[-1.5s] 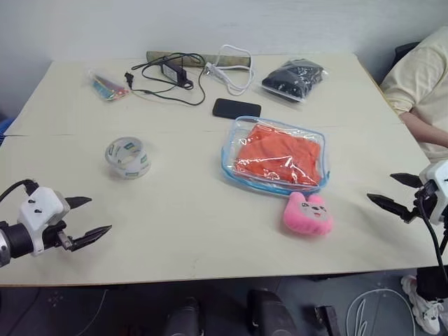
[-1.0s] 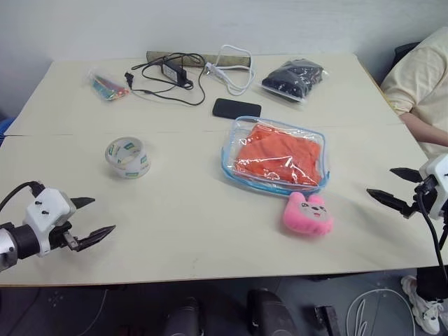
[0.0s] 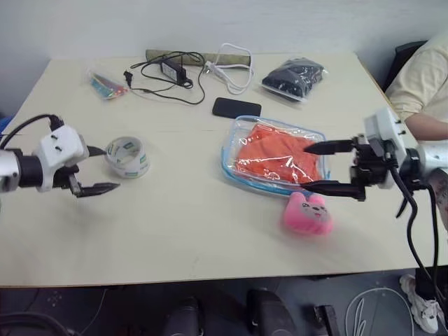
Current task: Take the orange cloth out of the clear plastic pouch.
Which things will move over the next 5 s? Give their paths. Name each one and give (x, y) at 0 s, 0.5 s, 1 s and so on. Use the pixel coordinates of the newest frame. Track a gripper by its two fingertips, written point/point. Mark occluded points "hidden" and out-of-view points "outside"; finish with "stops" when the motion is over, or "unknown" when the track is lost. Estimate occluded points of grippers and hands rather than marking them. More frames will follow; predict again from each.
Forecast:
clear tape roll: (128, 158) (94, 167) (59, 177) (13, 197) (8, 206) (2, 215) (1, 217) hidden hidden hidden hidden
clear plastic pouch with blue trim: (275, 156) (274, 156) (273, 155) (275, 155) (276, 155) (277, 155) (277, 155) (277, 155) (250, 169) (236, 172) (242, 172)
orange cloth: (278, 155) (277, 155) (275, 154) (277, 154) (278, 154) (280, 155) (280, 155) (280, 154) (255, 168) (240, 169) (245, 169)
pink plush keychain: (307, 215) (306, 214) (306, 213) (308, 213) (309, 214) (310, 215) (309, 217) (308, 219) (307, 220) (309, 220) (316, 220)
left gripper: (107, 153)/(120, 185) (85, 166)/(95, 189) (63, 180)/(71, 193) (32, 194)/(38, 203) (64, 176)/(70, 202) (96, 159)/(101, 200) (155, 173)/(150, 218) (171, 173)/(165, 216) (169, 174)/(166, 216) (169, 178)/(167, 221) (176, 178)/(173, 221)
right gripper: (303, 150)/(300, 186) (286, 147)/(284, 185) (270, 143)/(268, 184) (257, 145)/(256, 186) (259, 148)/(257, 188) (262, 151)/(257, 189) (252, 161)/(241, 191) (249, 170)/(245, 179) (234, 191)/(232, 197) (215, 195)/(213, 204) (260, 150)/(255, 186)

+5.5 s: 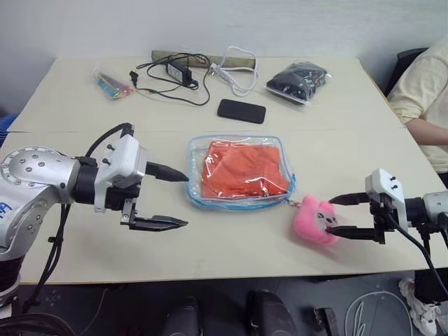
clear plastic pouch with blue trim: (240, 172) (243, 172) (243, 172) (243, 172) (243, 172) (243, 172) (244, 171) (245, 170) (246, 169) (246, 169) (250, 169)
orange cloth: (243, 169) (246, 169) (246, 169) (246, 169) (246, 169) (246, 169) (247, 169) (248, 168) (249, 167) (250, 167) (253, 168)
pink plush keychain: (316, 221) (316, 223) (279, 224) (259, 223) (260, 223) (260, 222) (238, 221) (203, 220) (153, 203) (160, 204) (167, 202)
left gripper: (189, 180)/(188, 223) (192, 181)/(192, 223) (192, 179)/(192, 221) (198, 182)/(198, 223) (237, 183)/(235, 222) (256, 205)/(251, 237) (234, 215)/(233, 233) (197, 216)/(197, 226) (144, 198)/(146, 203) (147, 194)/(155, 210) (151, 175)/(160, 210)
right gripper: (328, 202)/(325, 230) (326, 214)/(321, 230) (286, 218)/(282, 228) (262, 215)/(259, 233) (280, 187)/(278, 220) (291, 167)/(291, 202) (290, 172)/(292, 197) (293, 185)/(294, 196) (296, 194)/(297, 197) (296, 193)/(297, 213) (300, 195)/(295, 226)

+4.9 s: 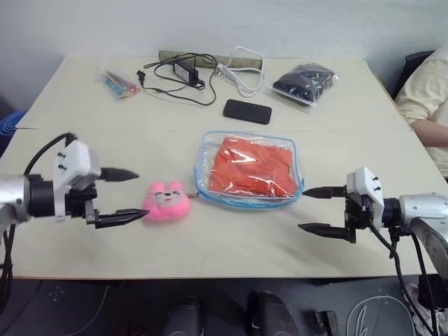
clear plastic pouch with blue trim: (249, 169) (253, 169) (255, 169) (256, 169) (258, 169) (258, 169) (257, 168) (257, 168) (258, 167) (260, 168) (257, 171)
orange cloth: (253, 168) (256, 167) (257, 167) (259, 167) (260, 167) (260, 167) (259, 167) (259, 166) (260, 170) (275, 178) (309, 178)
pink plush keychain: (167, 202) (168, 201) (169, 201) (172, 203) (175, 204) (175, 205) (175, 206) (178, 205) (182, 205) (186, 206) (187, 207)
left gripper: (139, 176)/(150, 211) (198, 170)/(199, 205) (226, 172)/(224, 202) (231, 173)/(230, 192) (235, 174)/(236, 182) (239, 174)/(241, 177) (244, 173)/(246, 176) (245, 169)/(247, 172) (244, 162)/(245, 165) (238, 164)/(240, 170) (231, 174)/(234, 187)
right gripper: (302, 193)/(298, 225) (291, 200)/(283, 230) (287, 199)/(277, 226) (280, 194)/(270, 215) (274, 189)/(264, 204) (269, 181)/(259, 199) (265, 176)/(253, 195) (255, 175)/(250, 183) (256, 180)/(255, 184) (277, 184)/(275, 191) (309, 179)/(300, 194)

